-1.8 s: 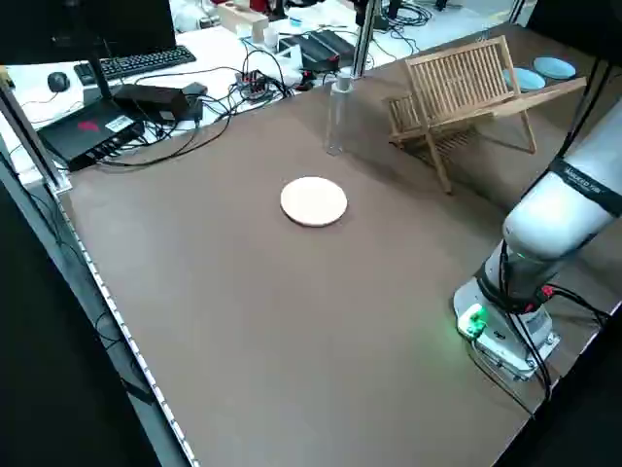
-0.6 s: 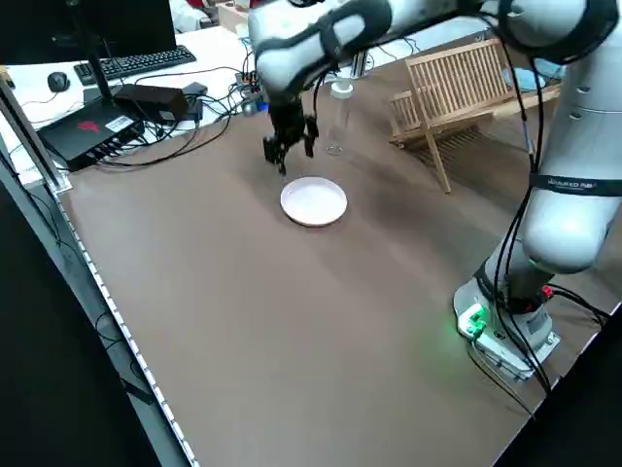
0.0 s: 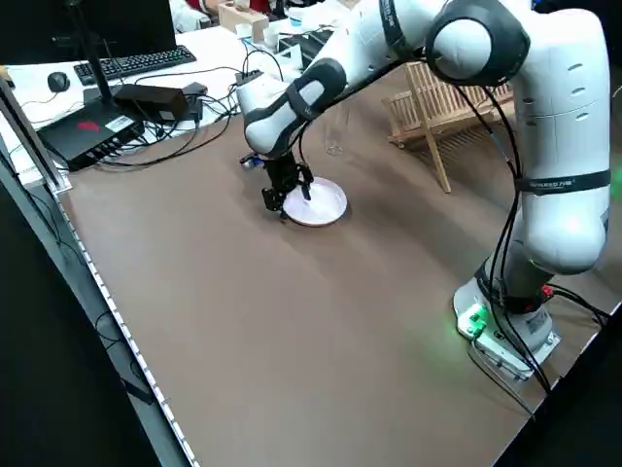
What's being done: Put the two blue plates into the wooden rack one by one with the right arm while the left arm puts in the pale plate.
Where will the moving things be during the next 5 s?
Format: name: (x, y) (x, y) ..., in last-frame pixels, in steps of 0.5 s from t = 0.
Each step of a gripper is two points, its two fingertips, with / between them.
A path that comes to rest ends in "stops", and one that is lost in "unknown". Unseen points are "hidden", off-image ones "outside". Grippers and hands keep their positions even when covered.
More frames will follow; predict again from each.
pale plate: (313, 201) (314, 201) (316, 200) (335, 186) (388, 146) (442, 107) (484, 91) (493, 94) (497, 99) (488, 106) (479, 110)
left gripper: (284, 217)/(308, 198) (287, 217)/(304, 203) (291, 216)/(299, 208) (310, 203)/(313, 198) (360, 163)/(364, 158) (411, 123)/(415, 118) (453, 108)/(457, 103) (461, 109)/(465, 104) (465, 112)/(469, 107) (457, 117)/(464, 109) (434, 113)/(446, 102)

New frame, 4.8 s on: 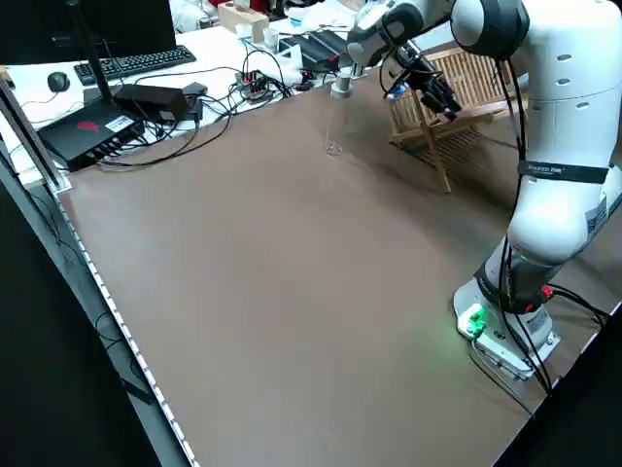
blue plate: hidden hidden (532, 80) (529, 86) (526, 91) stops
left gripper: (451, 120)/(459, 109) (409, 104)/(426, 92) (372, 87)/(397, 75) (361, 69)/(388, 58) (351, 51)/(379, 41) (352, 37)/(381, 28) (353, 23)/(382, 15) stops
right gripper: outside outside outside outside outside outside (568, 48)/(587, 53) (567, 54)/(583, 59) (566, 64)/(577, 69) outside outside

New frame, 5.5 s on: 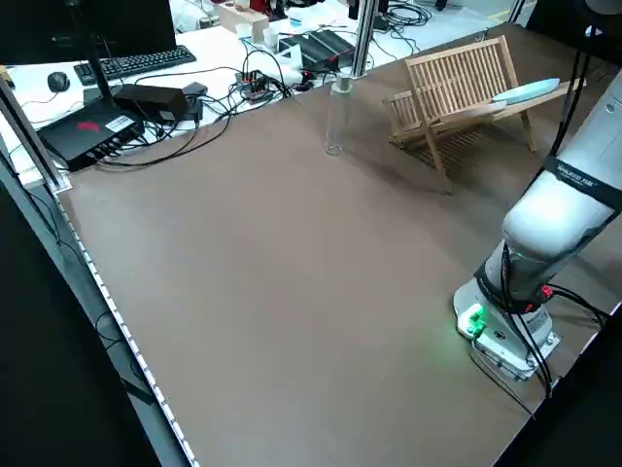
blue plate: hidden hidden (561, 41) (555, 52) (546, 69) (540, 80) (536, 82) (532, 84) stops
right gripper: outside outside (583, 24)/(587, 28) (579, 34)/(583, 39) (571, 51)/(575, 56) (566, 61)/(572, 66) (563, 61)/(573, 68) (560, 61)/(573, 68) (555, 50)/(574, 58) (552, 44)/(574, 53) outside

